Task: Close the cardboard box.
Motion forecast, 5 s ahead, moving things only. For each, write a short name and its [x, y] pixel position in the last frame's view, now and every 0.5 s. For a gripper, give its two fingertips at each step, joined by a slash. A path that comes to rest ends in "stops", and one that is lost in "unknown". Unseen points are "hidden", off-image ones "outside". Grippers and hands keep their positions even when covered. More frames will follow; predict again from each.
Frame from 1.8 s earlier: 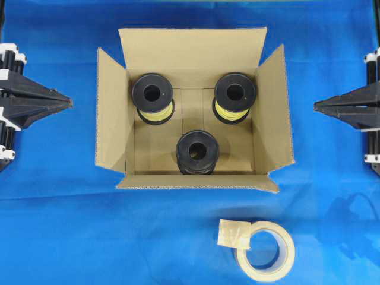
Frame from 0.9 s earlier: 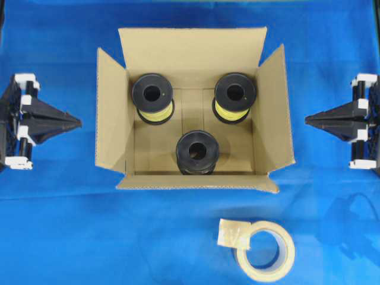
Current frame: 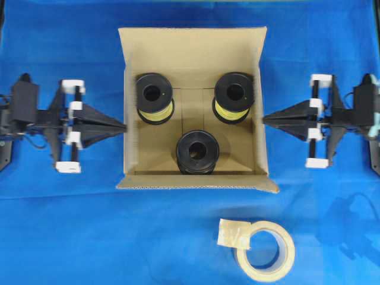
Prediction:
cardboard box: [195, 113] [195, 113] [195, 113] [195, 113] [195, 113] [195, 106] stops
robot's left gripper: [124, 128]/[124, 131] [158, 131]/[158, 133] [168, 136]/[168, 139] [178, 132]/[178, 134] [212, 92]/[212, 94] [219, 63]/[220, 65] [219, 71]/[220, 74] stops
robot's right gripper: [266, 123]/[267, 118] [233, 126]/[233, 121] [228, 131]/[229, 126] [226, 130]/[227, 126] [226, 131]/[226, 126] [226, 131]/[226, 127] [226, 132]/[226, 127] [226, 134]/[226, 130] [256, 146]/[255, 141] [280, 234]/[277, 228] [269, 229]/[267, 224]

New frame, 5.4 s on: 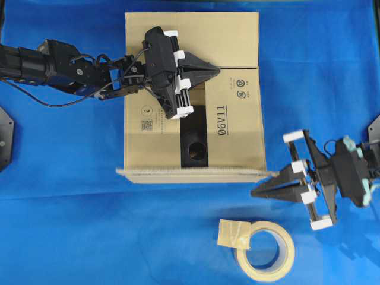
cardboard box: [195, 102] [195, 102] [195, 102] [195, 102] [195, 102] [195, 102] [195, 102] [195, 106] [195, 110] [195, 124] [195, 125]
robot's left gripper: [217, 72]/[218, 74] [218, 75]/[219, 78] [218, 75]/[218, 77] [218, 75]/[218, 77] [216, 64]/[216, 67] [203, 9]/[204, 12] outside outside/[198, 0] [202, 24]/[202, 27] [189, 59]/[190, 62] [177, 88]/[178, 90]
robot's right gripper: [257, 198]/[255, 193] [248, 159]/[247, 154] [243, 152]/[243, 148] [242, 152]/[242, 148] stops

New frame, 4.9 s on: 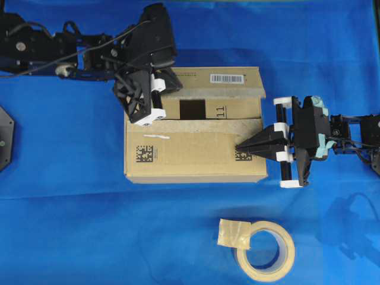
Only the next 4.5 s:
robot's left gripper: [180, 85]/[180, 87] [172, 100]/[172, 102] [171, 107]/[171, 109] [170, 109]/[171, 112] [165, 114]/[165, 116] [145, 115]/[145, 117] [147, 118]/[147, 120] stops
robot's right gripper: [241, 150]/[241, 146] [240, 147]/[240, 142] [238, 129]/[238, 125] [238, 119]/[239, 114] stops

